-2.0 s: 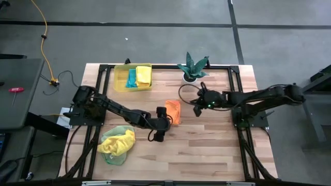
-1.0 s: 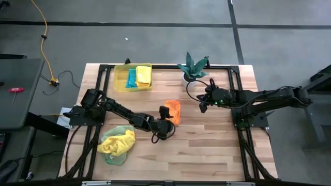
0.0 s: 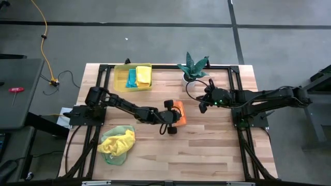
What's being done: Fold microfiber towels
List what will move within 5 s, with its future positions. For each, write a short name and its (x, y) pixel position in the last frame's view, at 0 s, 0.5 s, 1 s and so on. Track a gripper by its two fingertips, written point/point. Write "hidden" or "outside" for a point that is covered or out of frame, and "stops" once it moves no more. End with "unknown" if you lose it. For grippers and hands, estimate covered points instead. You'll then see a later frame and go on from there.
orange microfiber towel: (177, 114) (177, 114) (177, 114) (177, 114) (177, 114) (177, 114) (177, 114) (179, 114) (182, 113) (174, 101) (149, 79)
robot's left gripper: (181, 116)/(181, 116) (184, 121)/(184, 121) (186, 118)/(186, 122) (181, 109)/(182, 116) (164, 109)/(167, 112) (168, 120)/(172, 120) (167, 115)/(173, 113) (171, 114)/(177, 113) (176, 110)/(176, 110) (172, 102)/(172, 102) (145, 78)/(145, 78)

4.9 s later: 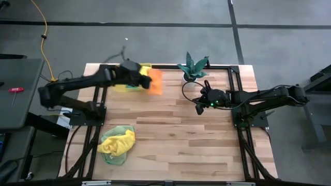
orange microfiber towel: (154, 82) (129, 70) (132, 69) (130, 76) (128, 79) (126, 79) stops
robot's left gripper: (152, 81)/(152, 82) (127, 69)/(127, 69) (128, 67)/(128, 67) (127, 75)/(127, 75) (125, 79)/(125, 79) (123, 78)/(124, 79) (120, 72)/(125, 75) (124, 71)/(128, 73) (146, 90)/(146, 90) (129, 134)/(129, 137) (110, 146)/(109, 155)

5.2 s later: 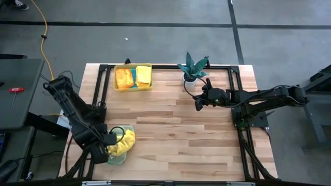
yellow microfiber towel: (118, 144) (118, 144) (119, 144) (121, 142) (131, 127) (150, 112) (166, 115) stops
robot's left gripper: (106, 142)/(106, 151) (100, 144)/(102, 152) (102, 145)/(103, 147) (108, 146)/(108, 146) (132, 106)/(132, 106) (159, 100)/(159, 100) (164, 111)/(164, 111) (165, 105)/(165, 105) stops
robot's right gripper: (193, 97)/(193, 97) (193, 97)/(193, 97) (193, 97)/(193, 97) (193, 97)/(193, 97) (191, 97)/(191, 97) (189, 98)/(189, 98) (186, 109)/(187, 106) (181, 119)/(183, 115) (177, 121)/(178, 116) stops

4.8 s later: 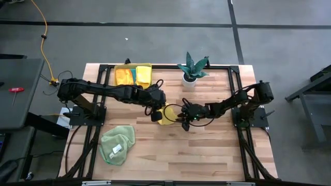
yellow microfiber towel: (167, 115) (167, 114) (169, 106) (177, 109) (183, 112) (182, 111) (181, 111) (178, 103) (173, 89) (172, 93) (172, 96)
robot's left gripper: (166, 105)/(166, 105) (167, 103)/(167, 103) (161, 97)/(161, 99) (164, 103)/(164, 109) (167, 106)/(166, 113) (168, 107)/(166, 113) (167, 109)/(167, 109) (151, 100)/(151, 100) (144, 83)/(144, 83) (142, 81)/(142, 81) (145, 83)/(145, 83)
robot's right gripper: (176, 120)/(177, 117) (176, 119)/(176, 119) (186, 107)/(186, 107) (193, 105)/(193, 105) (193, 106)/(193, 106) (193, 107)/(193, 107) (193, 107)/(193, 107) (196, 97)/(196, 97) (201, 79)/(201, 79) (200, 80)/(200, 80) (202, 82)/(202, 82)

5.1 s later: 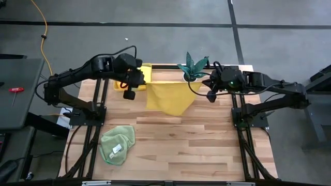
yellow microfiber towel: (172, 97) (165, 92) (153, 96) (159, 114) (158, 114) (158, 113) (157, 113) (156, 111) (153, 110) (152, 113) (153, 117)
robot's left gripper: (145, 82)/(145, 82) (144, 70)/(144, 70) (151, 92)/(151, 92) (152, 100)/(152, 100) (152, 98)/(152, 98) (152, 98)/(152, 98) (152, 98)/(152, 98) (152, 98)/(152, 98) (152, 101)/(152, 101) (147, 109)/(147, 109) (146, 109)/(146, 109)
robot's right gripper: (203, 82)/(203, 82) (206, 75)/(206, 75) (200, 90)/(200, 90) (187, 109)/(188, 105) (177, 121)/(178, 116) (171, 119)/(173, 112) (170, 115)/(171, 109) (167, 115)/(168, 110) (168, 108)/(169, 104) (167, 110)/(167, 105) (178, 108)/(179, 103)

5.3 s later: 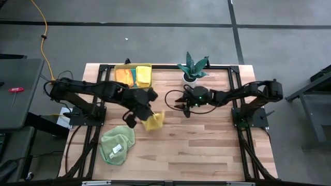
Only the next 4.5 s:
yellow microfiber towel: (154, 120) (157, 123) (158, 124) (158, 123) (158, 122) (159, 121) (164, 110) (172, 93) (176, 88) (174, 103)
robot's left gripper: (153, 114)/(153, 114) (157, 113)/(157, 113) (156, 112)/(156, 112) (156, 111)/(156, 111) (156, 109)/(156, 109) (156, 108)/(156, 108) (154, 92)/(154, 92) (152, 77)/(152, 77) (148, 79)/(148, 79) (150, 111)/(150, 111)
robot's right gripper: (174, 107)/(175, 102) (176, 124)/(176, 119) (177, 130)/(176, 125) (173, 131)/(173, 126) (173, 131)/(173, 126) (174, 128)/(174, 128) (183, 108)/(183, 108) (196, 83)/(196, 83) (201, 81)/(201, 81) (200, 106)/(200, 106)

